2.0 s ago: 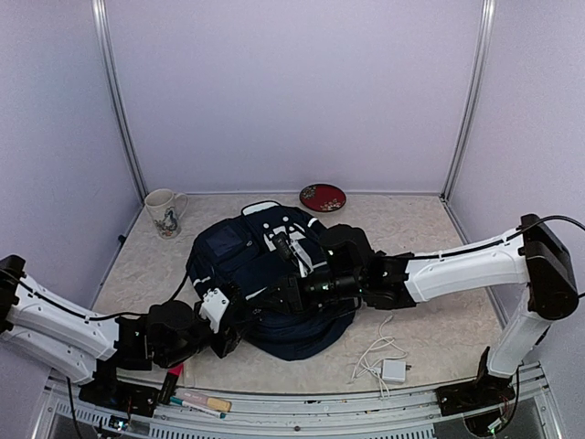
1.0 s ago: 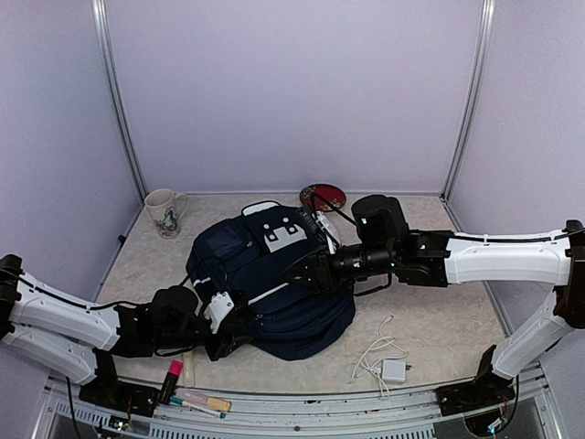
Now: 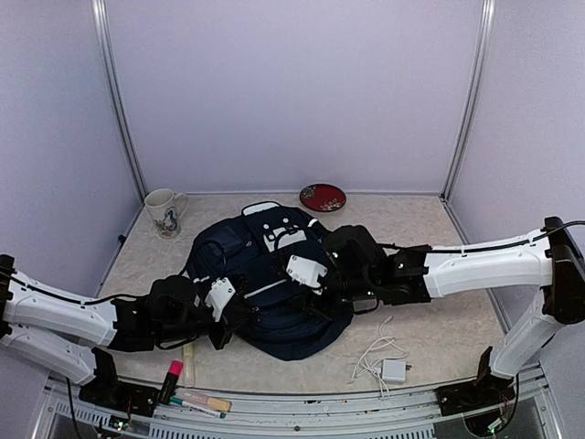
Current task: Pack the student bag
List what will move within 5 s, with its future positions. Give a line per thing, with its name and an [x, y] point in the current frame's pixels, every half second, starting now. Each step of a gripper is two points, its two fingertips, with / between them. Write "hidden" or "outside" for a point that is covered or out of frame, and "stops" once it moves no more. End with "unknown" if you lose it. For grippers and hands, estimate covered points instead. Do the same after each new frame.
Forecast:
pale yellow highlighter: [188, 363] [188, 363] [188, 363] [188, 363] [188, 363] [188, 363] [188, 363] [188, 363] [190, 359] [210, 336] [240, 303]
robot's left gripper: [252, 313]/[252, 313] [249, 312]/[249, 312] [248, 311]/[249, 312] [239, 296]/[239, 297] [208, 274]/[233, 282] [173, 315]/[211, 312] [170, 343]/[197, 341] [175, 350]/[197, 349] [186, 348]/[193, 348] [213, 284]/[220, 284] [262, 238]/[269, 244]
robot's right gripper: [289, 305]/[295, 284] [291, 301]/[290, 286] [289, 289]/[288, 285] [304, 283]/[304, 283] [295, 283]/[295, 280] [293, 283]/[309, 240] [298, 292]/[320, 250] [299, 292]/[322, 250] [300, 291]/[323, 249] [292, 287]/[310, 238] [278, 313]/[264, 269]

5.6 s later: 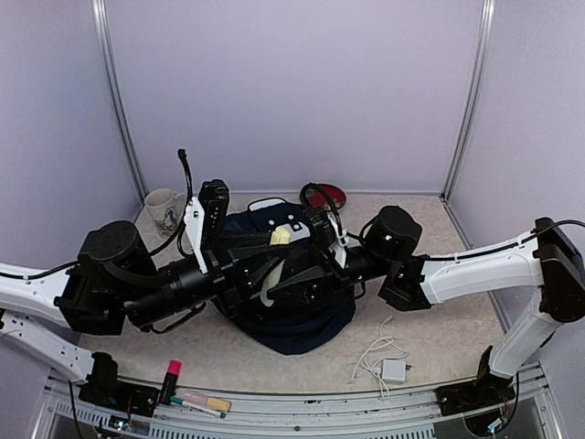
pale yellow highlighter: [274, 266] [303, 258] [332, 249] [352, 244] [349, 249] [331, 262] [297, 266] [289, 270] [288, 273] hidden hidden
robot's left gripper: [280, 241]/[287, 249] [252, 224]/[289, 255] [276, 281]/[298, 304] [286, 293]/[297, 306] [290, 288]/[291, 289] [279, 261]/[280, 262] [274, 253]/[275, 255] [272, 253]/[274, 254] [271, 258]/[277, 264] [210, 298]/[250, 312] [156, 361]/[191, 362]
robot's right gripper: [268, 292]/[261, 279] [284, 273]/[281, 265] [342, 258]/[345, 253] [345, 260]/[348, 256] [343, 265]/[346, 261] [331, 273]/[334, 267] [298, 269]/[298, 262] [298, 283]/[296, 248] [305, 287]/[316, 236] [312, 305]/[323, 256] [315, 312]/[326, 265]

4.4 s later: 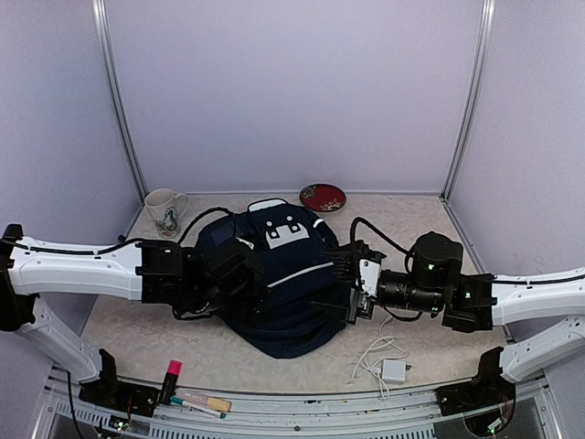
black highlighter with pink cap: [169, 382] [169, 382] [177, 369] [198, 335] [219, 301] [244, 268] [272, 246] [281, 250] [302, 249] [337, 249] [340, 249]
white marker with teal cap: [197, 407] [197, 407] [201, 408] [211, 410] [221, 411] [228, 412] stops
robot's left gripper: [226, 282]/[266, 299] [157, 357]/[192, 358] [156, 374]/[188, 379] [171, 372]/[181, 373] [186, 327]/[195, 326] [247, 234]/[257, 238] [274, 226]/[281, 233] [282, 234]/[289, 243] [264, 233]/[303, 266] [271, 299]/[287, 320] [271, 286]/[284, 301]
robot's right gripper: [311, 302]/[322, 254] [315, 312]/[325, 264] [316, 312]/[327, 264] [318, 310]/[329, 262] [316, 313]/[326, 262] [283, 288]/[278, 244] [272, 282]/[261, 253] [274, 280]/[269, 270] [298, 260]/[296, 252] [335, 268]/[337, 264] [335, 269]/[337, 265]

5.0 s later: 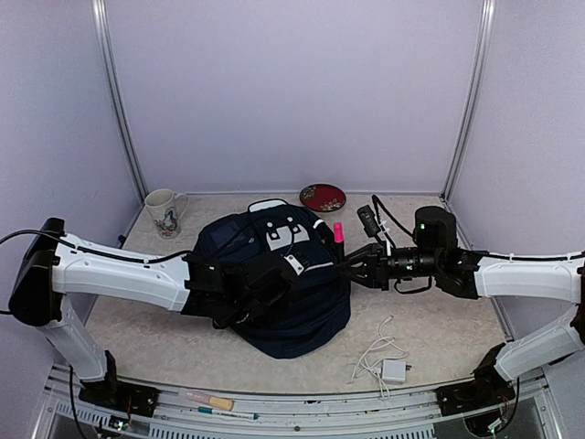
pale yellow highlighter: hidden [287, 274] [279, 276] [277, 276] [280, 276] [276, 278] [266, 279] [261, 279] [260, 279] [261, 280] hidden
black highlighter with pink cap: [340, 249] [335, 250] [289, 284] hidden [291, 286] [283, 286] [271, 286] [267, 287] [265, 287] [266, 288] hidden
pink and orange highlighter: [207, 399] [207, 399] [207, 399] [207, 399] [207, 399] [207, 399] [207, 399] [207, 399] [210, 397] [223, 392] [262, 336]
robot's left gripper: [270, 284]/[284, 299] [263, 266]/[264, 266] [256, 254]/[257, 255] [258, 255]/[259, 256] [262, 254]/[263, 255] [238, 258]/[277, 278] [197, 250]/[237, 258] [196, 255]/[236, 262] [200, 256]/[239, 266] [207, 261]/[247, 275] [222, 262]/[257, 282]
robot's right gripper: [335, 269]/[337, 265] [330, 271]/[332, 265] [293, 289]/[294, 279] [298, 285]/[296, 266] [294, 298]/[296, 270] [279, 314]/[287, 289] [191, 386]/[200, 356] [194, 407]/[199, 385] [198, 398]/[200, 389] [211, 397]/[212, 389] [250, 342]/[251, 333]

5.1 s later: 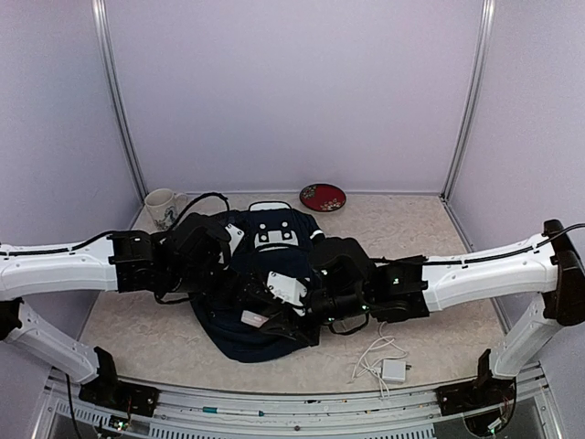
navy backpack: [261, 278] [260, 278] [260, 278] [260, 278] [259, 281] [259, 279] [268, 288] [282, 304] [283, 305] [292, 288] [295, 281]
pale yellow highlighter: hidden hidden hidden hidden [252, 280] [252, 277] [261, 281] [271, 303] [273, 307] [285, 289] hidden
black highlighter with pink cap: hidden hidden [271, 290] [266, 291] hidden hidden hidden [269, 316] [269, 318] [285, 299] hidden
pink and orange highlighter: [269, 326] [315, 299] [314, 300] [275, 291] [260, 284] hidden hidden [278, 297] [278, 300] [288, 282] hidden
robot's left gripper: [224, 267]/[257, 288] [233, 284]/[257, 314] [234, 274]/[244, 285] [239, 268]/[240, 269] [236, 262]/[237, 262] [236, 256]/[237, 257] [245, 255]/[246, 256] [249, 264]/[250, 264] [250, 269]/[257, 276] [241, 289]/[271, 316] [218, 343]/[243, 357]
robot's right gripper: [260, 331]/[262, 322] [305, 299]/[308, 290] [307, 300]/[310, 292] [271, 293]/[272, 284] [251, 284]/[249, 275] [253, 280]/[247, 255] [257, 299]/[252, 268] [245, 363]/[241, 337] [277, 373]/[278, 350] [306, 319]/[317, 303] [297, 335]/[304, 320]

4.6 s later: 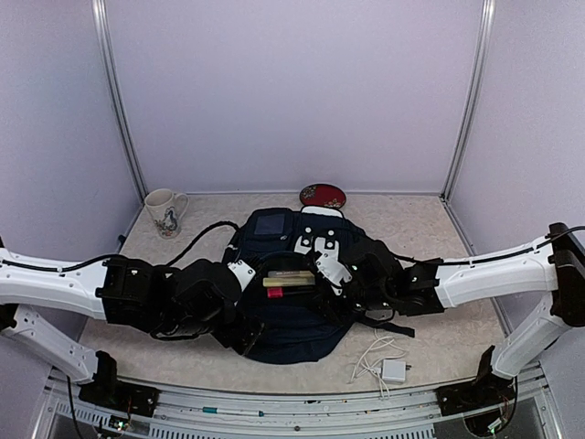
white marker with teal cap: [233, 412] [233, 412] [233, 412] [233, 412] [234, 412] [251, 396] [277, 368] [320, 308] [336, 293] [327, 293] [311, 288]
robot's left gripper: [233, 300]/[267, 328] [210, 363]/[226, 372] [180, 399]/[190, 404] [183, 404]/[192, 407] [184, 402]/[193, 406] [188, 398]/[197, 402] [208, 356]/[235, 368] [246, 301]/[267, 320] [260, 289]/[273, 304] [267, 285]/[268, 286] [265, 263]/[266, 264]
robot's right gripper: [308, 305]/[320, 292] [284, 368]/[287, 352] [246, 412]/[247, 400] [250, 424]/[250, 411] [256, 411]/[256, 401] [268, 400]/[268, 396] [296, 377]/[297, 374] [342, 321]/[344, 319] [351, 313]/[353, 311] [348, 319]/[350, 316] [333, 289]/[334, 285]

